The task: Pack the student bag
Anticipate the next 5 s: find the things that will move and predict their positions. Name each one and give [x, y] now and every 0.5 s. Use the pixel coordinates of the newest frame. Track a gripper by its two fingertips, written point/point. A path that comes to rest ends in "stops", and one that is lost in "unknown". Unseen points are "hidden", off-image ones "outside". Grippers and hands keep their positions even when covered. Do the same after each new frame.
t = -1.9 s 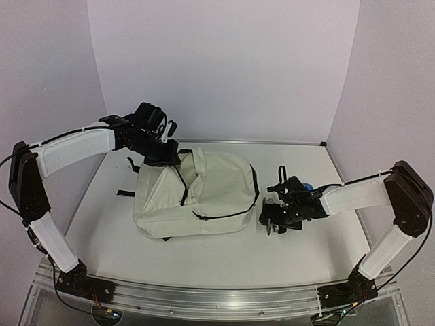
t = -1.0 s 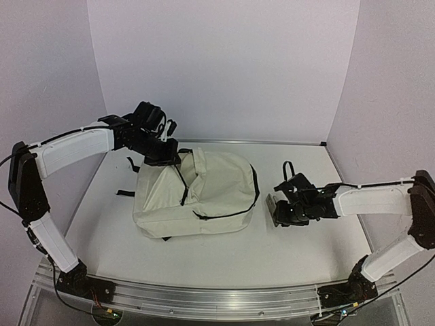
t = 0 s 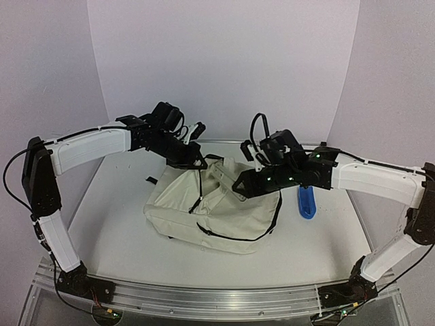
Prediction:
grey stapler: [228, 182] [217, 184] [214, 183] [212, 183] [209, 183] [207, 183] hidden hidden hidden hidden hidden
robot's right gripper: [235, 187]/[245, 185] [220, 187]/[230, 186] [202, 177]/[220, 178] [213, 165]/[228, 167] [212, 188]/[221, 189] [203, 189]/[208, 189] [205, 185]/[215, 185] [265, 165]/[280, 169] [295, 187]/[314, 194] [296, 201]/[318, 209] [297, 205]/[312, 210]

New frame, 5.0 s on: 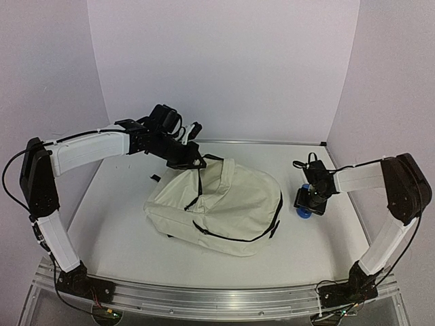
blue pencil case: [305, 201] [309, 193] [287, 172] [244, 178] [221, 187] [213, 179] [213, 180] [211, 181] [208, 180] stops
robot's left gripper: [204, 166]/[205, 166] [204, 166]/[205, 166] [204, 166]/[205, 166] [204, 166]/[205, 166] [204, 166]/[205, 166] [204, 164]/[205, 164] [204, 164]/[205, 164] [204, 164]/[205, 164] [204, 164]/[205, 164] [206, 163]/[209, 162] [187, 154]/[204, 153]
robot's right gripper: [297, 205]/[312, 210] [301, 202]/[314, 206] [290, 165]/[302, 170] [230, 192]/[243, 192] [209, 195]/[222, 195] [199, 178]/[220, 178] [215, 178]/[241, 178] [213, 189]/[230, 191] [208, 193]/[214, 194] [197, 188]/[206, 191] [203, 181]/[217, 185]

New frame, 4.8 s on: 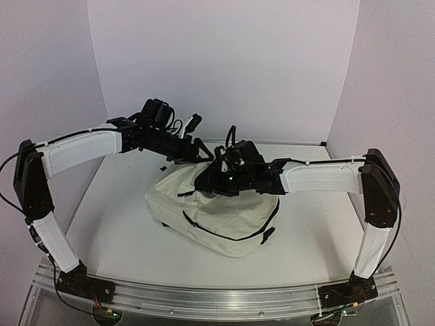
robot's left gripper: [201, 160]/[213, 159] [180, 165]/[191, 163] [179, 184]/[192, 184] [181, 185]/[190, 186] [188, 184]/[188, 184] [189, 186]/[190, 186] [175, 184]/[189, 183] [178, 200]/[186, 198] [179, 203]/[187, 202] [181, 203]/[185, 203] [186, 193]/[186, 193]
robot's right gripper: [198, 184]/[211, 187] [211, 179]/[224, 183] [209, 182]/[218, 185] [203, 182]/[209, 184] [200, 180]/[205, 182] [199, 177]/[205, 180] [217, 181]/[229, 185] [219, 184]/[231, 187] [219, 184]/[231, 187] [220, 186]/[232, 190] [218, 188]/[233, 189]

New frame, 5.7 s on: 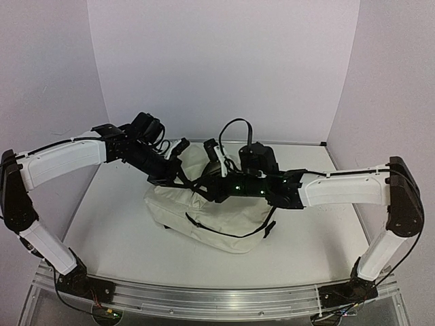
cream backpack: [211, 199] [211, 199] [211, 199] [211, 199] [212, 199] [212, 198] [214, 197] [216, 192] [220, 183] stops
robot's left gripper: [188, 186]/[189, 186] [187, 183]/[188, 182] [187, 182]/[187, 182] [188, 181]/[188, 181] [179, 184]/[193, 183] [175, 189]/[192, 192] [188, 193]/[190, 193] [187, 197]/[188, 197] [186, 187]/[197, 189] [203, 181]/[218, 184] [208, 181]/[216, 182]
robot's right gripper: [191, 185]/[198, 181] [189, 182]/[194, 179] [188, 185]/[192, 182] [190, 186]/[190, 185] [197, 185]/[197, 185] [199, 181]/[199, 181] [200, 181]/[200, 181] [208, 174]/[208, 174] [214, 166]/[214, 166] stops

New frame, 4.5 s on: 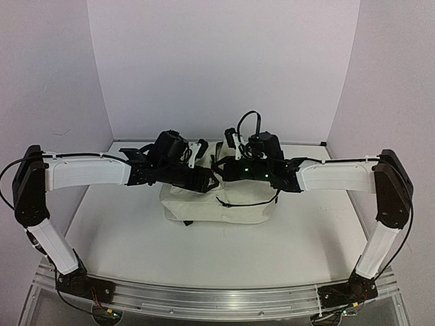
cream backpack: [220, 183] [220, 183] [219, 184] [219, 185] [216, 188] [215, 191] [215, 191] [216, 190] [217, 190] [215, 193] [212, 196]
robot's left gripper: [203, 181]/[218, 184] [209, 181]/[216, 182] [213, 183]/[214, 183] [210, 185]/[211, 185] [202, 189]/[202, 190] [194, 192]/[203, 195] [197, 194]/[207, 197] [204, 191]/[206, 192] [207, 193]/[208, 193] [198, 200]/[199, 200] [187, 196]/[193, 198]
robot's right gripper: [213, 167]/[213, 167] [213, 167]/[213, 167] [216, 166]/[216, 166] [215, 165]/[215, 165] [210, 169]/[210, 169] [210, 173]/[210, 173] [210, 171]/[210, 171] [210, 170]/[210, 170] [217, 165]/[217, 165] [221, 155]/[221, 155] [220, 153]/[220, 153]

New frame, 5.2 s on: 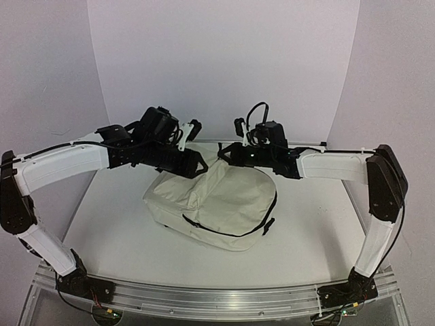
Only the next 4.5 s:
robot's left gripper: [195, 168]/[206, 171] [206, 168]/[217, 172] [215, 170]/[215, 170] [212, 174]/[212, 174] [207, 177]/[208, 177] [201, 174]/[215, 178] [160, 146]/[181, 143] [95, 154]/[115, 144] [82, 167]/[103, 158] [83, 172]/[105, 164]
robot's right gripper: [220, 154]/[220, 154] [220, 154]/[220, 154] [221, 154]/[221, 154] [226, 150]/[226, 150] [225, 157]/[225, 157] [229, 145]/[240, 149] [255, 136]/[275, 141] [311, 135]/[331, 144] [329, 157]/[350, 165] [332, 159]/[353, 167]

